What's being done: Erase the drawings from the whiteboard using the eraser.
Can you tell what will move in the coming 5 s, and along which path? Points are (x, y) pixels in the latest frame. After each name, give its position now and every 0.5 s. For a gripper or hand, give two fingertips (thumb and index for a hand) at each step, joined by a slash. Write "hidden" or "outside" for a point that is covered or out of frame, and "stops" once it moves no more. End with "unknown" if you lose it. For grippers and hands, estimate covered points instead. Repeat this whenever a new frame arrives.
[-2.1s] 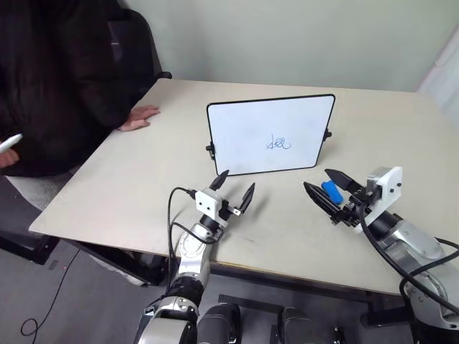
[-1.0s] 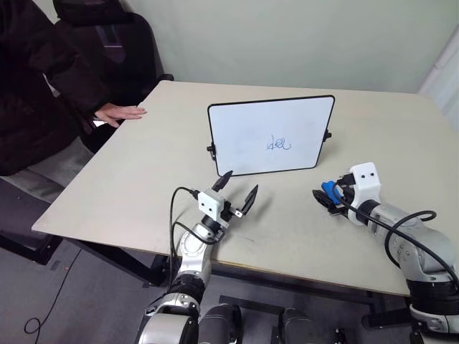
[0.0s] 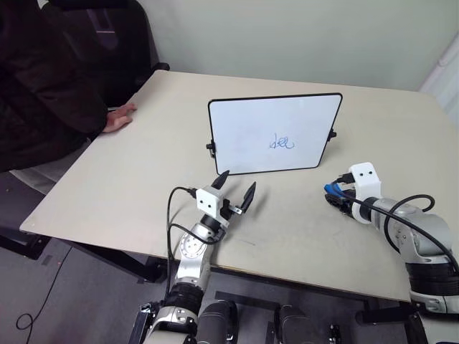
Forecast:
blue eraser: (336, 193) (327, 184) (292, 149) (270, 136) (268, 158) (272, 133) (275, 138) (276, 146) (278, 128) (279, 138) (279, 145)
right gripper: (325, 195)/(340, 188) (321, 189)/(333, 182) (287, 154)/(299, 148) (265, 141)/(277, 134) (261, 161)/(273, 154) (267, 137)/(278, 130) (270, 143)/(281, 135) (271, 151)/(282, 143) (273, 133)/(284, 125) (274, 143)/(285, 135) (274, 150)/(284, 143)
human hand on the right: (132, 120)/(136, 109) (132, 120)/(137, 110) (130, 120)/(135, 110) (128, 120)/(133, 110) (123, 121)/(130, 110) (122, 122)/(128, 111) (92, 138)/(111, 130) (61, 156)/(93, 149) (43, 176)/(80, 166) (40, 180)/(79, 168) (39, 185)/(79, 170)

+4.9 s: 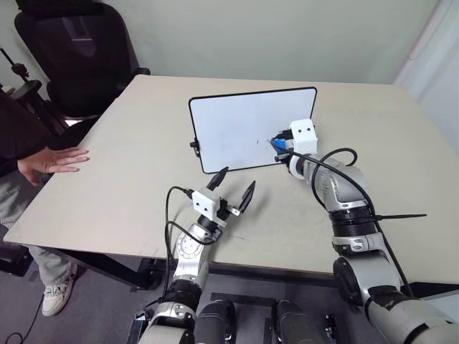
blue eraser: (280, 145) (272, 145) (265, 146) (263, 139) (264, 140) (268, 148) (267, 143) (265, 143) (262, 146) (264, 145) (267, 145)
left gripper: (228, 166)/(255, 180) (227, 165)/(254, 178) (227, 166)/(253, 179) (223, 166)/(249, 179) (224, 166)/(250, 177) (226, 166)/(251, 176) (225, 163)/(251, 174) (225, 161)/(251, 172) (224, 160)/(250, 172) stops
right gripper: (275, 150)/(286, 143) (266, 150)/(278, 142) (259, 151)/(271, 143) (258, 144)/(270, 136) (259, 146)/(270, 138) (263, 154)/(275, 145) (262, 149)/(274, 140) (260, 149)/(272, 140) (257, 151)/(269, 143) (260, 151)/(271, 143) (262, 150)/(273, 142)
human hand on the right: (37, 184)/(79, 170) (43, 186)/(82, 170) (49, 188)/(85, 173) (48, 190)/(84, 175) (47, 187)/(84, 172) (42, 184)/(80, 169) (37, 185)/(75, 170) (34, 186)/(73, 171) (34, 187)/(72, 172) (36, 189)/(74, 174) (33, 191)/(72, 176)

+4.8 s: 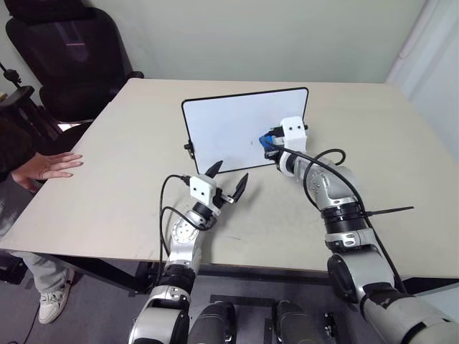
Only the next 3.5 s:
blue eraser: (268, 143) (264, 146) (249, 143) (246, 144) (252, 146) (254, 144) (240, 133) (311, 155)
right gripper: (263, 148)/(275, 140) (259, 151)/(270, 143) (246, 148)/(256, 140) (241, 149)/(252, 141) (248, 151)/(259, 143) (249, 149)/(261, 141) (236, 139)/(247, 130) (306, 161)/(318, 152)

